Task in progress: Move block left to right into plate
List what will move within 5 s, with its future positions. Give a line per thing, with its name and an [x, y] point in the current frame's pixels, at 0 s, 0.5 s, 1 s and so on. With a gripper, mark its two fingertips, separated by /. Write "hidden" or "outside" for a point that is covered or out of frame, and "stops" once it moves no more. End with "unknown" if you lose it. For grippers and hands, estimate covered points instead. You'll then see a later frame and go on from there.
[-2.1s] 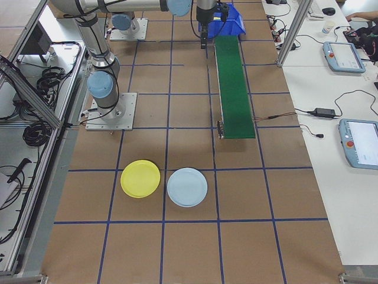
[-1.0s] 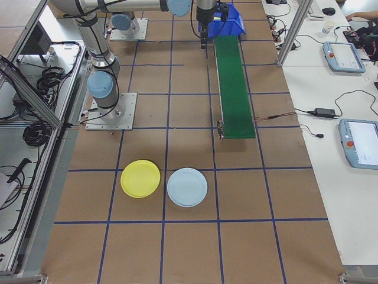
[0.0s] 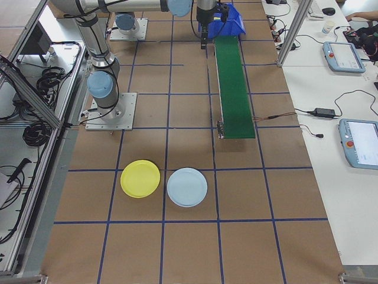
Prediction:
robot's left gripper: outside outside/[217, 4] [215, 8]/[218, 15] [215, 14]/[217, 21] [217, 18]/[218, 25] [218, 16]/[220, 23] [219, 14]/[221, 21] [217, 17]/[219, 24] [216, 23]/[217, 26] [222, 16]/[223, 19] [227, 2]/[228, 5]

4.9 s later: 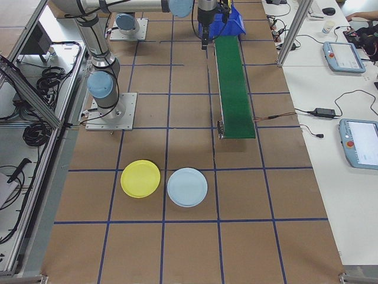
yellow block: [226, 7] [225, 16] [226, 24] [227, 31] [228, 37] [229, 42] [229, 46] hidden hidden hidden hidden
robot's left gripper: [227, 3]/[228, 6] [227, 12]/[228, 16] [225, 28]/[225, 31] [227, 26]/[228, 34] [231, 14]/[232, 23] [225, 1]/[227, 9] [214, 13]/[215, 21] [211, 18]/[213, 25] [209, 22]/[210, 27] [211, 21]/[212, 24] outside
robot's right gripper: [205, 37]/[204, 49] [205, 37]/[205, 50] [206, 39]/[205, 51] [207, 40]/[207, 53] [208, 41]/[208, 54] [212, 49]/[212, 63] [226, 66]/[227, 81] [238, 80]/[240, 95] stops

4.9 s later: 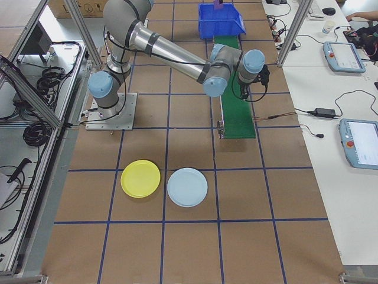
yellow block: hidden hidden hidden [232, 73] [233, 77] [233, 81] [234, 84] [234, 88] [235, 93] [236, 97] [236, 102]
purple block: [218, 4] [220, 13] [222, 23] [224, 32] [225, 39] [226, 44] [227, 47] [228, 50] [228, 54] [229, 57] [229, 60]
robot's left gripper: outside/[222, 2] outside/[224, 0] [225, 23]/[227, 27] [226, 26]/[229, 33] [228, 11]/[231, 18] outside outside outside outside outside outside
robot's right gripper: [241, 79]/[242, 95] [240, 79]/[242, 96] [241, 80]/[242, 97] [241, 80]/[242, 97] [242, 80]/[242, 97] [242, 81]/[239, 97] [244, 81]/[240, 97] [243, 81]/[240, 97] [243, 82]/[240, 98] [242, 88]/[239, 102] [240, 103]/[240, 107]

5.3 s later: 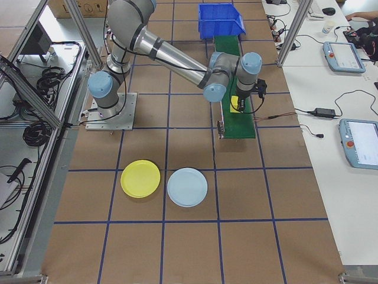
yellow block: [236, 104] [202, 129] [168, 154] [151, 167] [149, 170] stops
purple block: hidden hidden [231, 73] [231, 76] [232, 80] [233, 84] [233, 88] [234, 92] [234, 96] [235, 100] [235, 106]
robot's right gripper: [238, 105]/[239, 109] [216, 120]/[216, 124] [177, 148]/[177, 153] [149, 161]/[145, 174] [144, 160]/[138, 178] [161, 154]/[158, 173] [212, 128]/[214, 146] [236, 97]/[236, 114] [243, 83]/[241, 99] [237, 93]/[236, 108] [235, 105]/[234, 108]

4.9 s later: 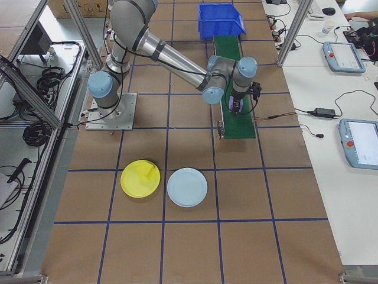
purple block: [235, 104] [233, 115] [215, 140] [195, 166] [184, 181] stops
robot's right gripper: [235, 104]/[234, 108] [233, 114]/[233, 117] [211, 145]/[211, 149] [185, 170]/[186, 183] [182, 171]/[183, 190] [194, 151]/[197, 169] [207, 105]/[210, 121] [211, 50]/[213, 64] [198, 24]/[200, 36] [199, 42]/[200, 53] [205, 38]/[205, 50]

